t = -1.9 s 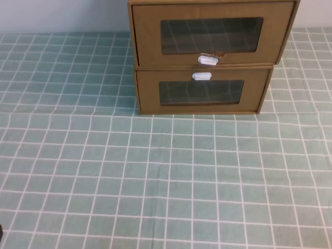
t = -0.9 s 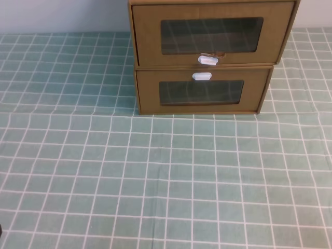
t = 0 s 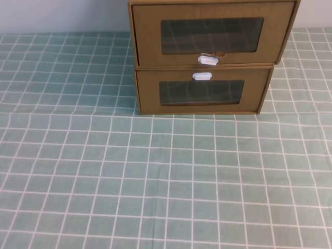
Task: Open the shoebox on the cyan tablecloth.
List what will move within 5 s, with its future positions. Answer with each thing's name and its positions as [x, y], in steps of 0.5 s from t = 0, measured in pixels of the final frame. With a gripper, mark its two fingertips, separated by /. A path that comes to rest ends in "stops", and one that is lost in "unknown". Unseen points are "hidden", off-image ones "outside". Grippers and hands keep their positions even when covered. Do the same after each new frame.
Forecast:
left gripper: outside outside outside outside outside outside [177, 1]/[184, 0] outside outside [175, 1]/[183, 0] [189, 3]/[195, 1]
right gripper: outside outside outside outside [269, 98]/[273, 92] [260, 105]/[265, 99] [296, 97]/[301, 82] [292, 51]/[299, 35] [227, 59]/[233, 42] [213, 85]/[218, 72] [202, 72]/[207, 60]

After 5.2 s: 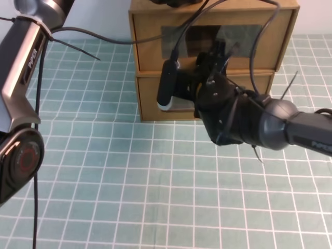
brown cardboard shoebox drawer: [211, 41] [209, 39] [210, 35] [210, 36] [208, 41] [201, 41] [209, 46] [211, 53] [212, 53] [213, 54] [214, 56]
left gripper: [194, 4]/[200, 1] [189, 3]/[195, 1] [174, 1]/[182, 0] [178, 1]/[186, 0] [193, 5]/[199, 2] [185, 4]/[191, 2] [189, 1]/[196, 0] [188, 1]/[195, 0] [189, 1]/[195, 0] [192, 4]/[199, 1] [193, 6]/[199, 3]
right gripper: [198, 67]/[203, 55] [198, 74]/[203, 63] [205, 101]/[209, 93] [204, 85]/[209, 74] [204, 65]/[208, 53] [198, 66]/[202, 56] [203, 90]/[207, 82] [205, 137]/[210, 128] [209, 110]/[216, 94] [204, 99]/[208, 88] [202, 101]/[207, 93]

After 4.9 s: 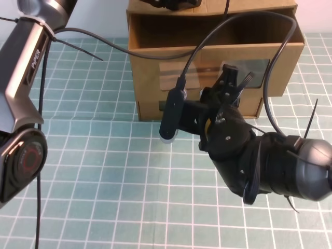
brown cardboard shoebox drawer: [214, 56] [215, 60] [216, 70] [216, 72] stops
left gripper: [194, 7]/[200, 3] [189, 2]/[195, 1] [188, 1]/[195, 0] outside outside outside outside [25, 184]/[33, 189] [7, 156]/[16, 160] outside [4, 226]/[12, 227]
right gripper: [202, 99]/[206, 90] [203, 113]/[207, 105] [206, 134]/[210, 125] [217, 143]/[222, 135] outside outside outside outside outside outside outside

